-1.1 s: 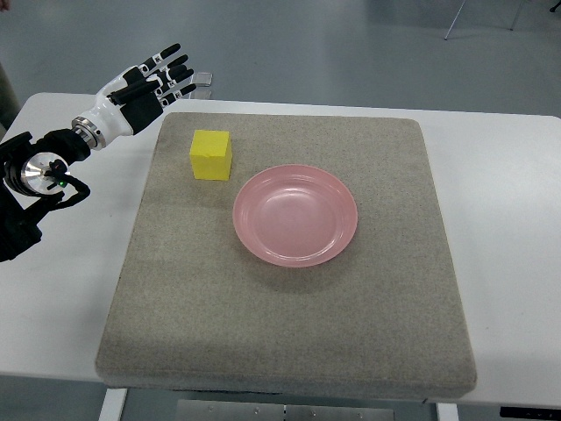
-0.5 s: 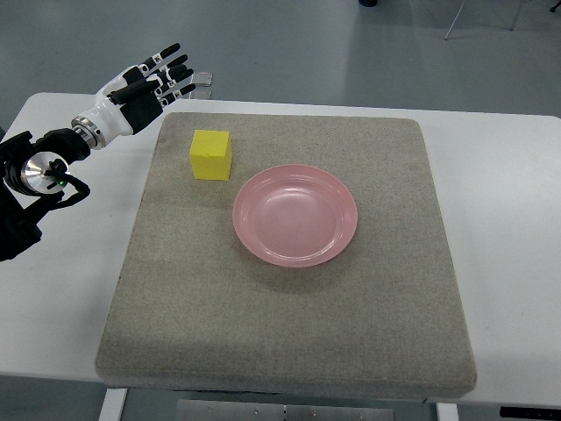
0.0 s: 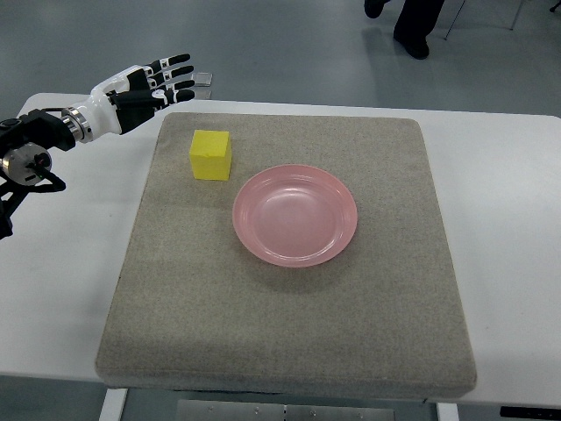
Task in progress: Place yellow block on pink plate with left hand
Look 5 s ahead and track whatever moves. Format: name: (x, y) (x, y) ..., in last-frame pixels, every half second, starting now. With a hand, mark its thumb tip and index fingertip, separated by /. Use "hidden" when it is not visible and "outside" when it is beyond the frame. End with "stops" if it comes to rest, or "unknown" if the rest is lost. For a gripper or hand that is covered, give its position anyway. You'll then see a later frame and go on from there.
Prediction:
yellow block: (211, 155) (211, 155) (211, 155) (211, 155) (212, 151) (224, 142) (271, 181) (293, 205) (307, 208) stops
black and white robot hand: (193, 95)/(189, 57) (188, 133)/(197, 77) (182, 156)/(208, 97) (205, 178)/(236, 127) (210, 175)/(237, 135) (223, 162)/(246, 132) (265, 203)/(296, 175) (285, 225)/(317, 199) (285, 228)/(338, 181) (270, 176)/(306, 113) (219, 87)/(223, 32)

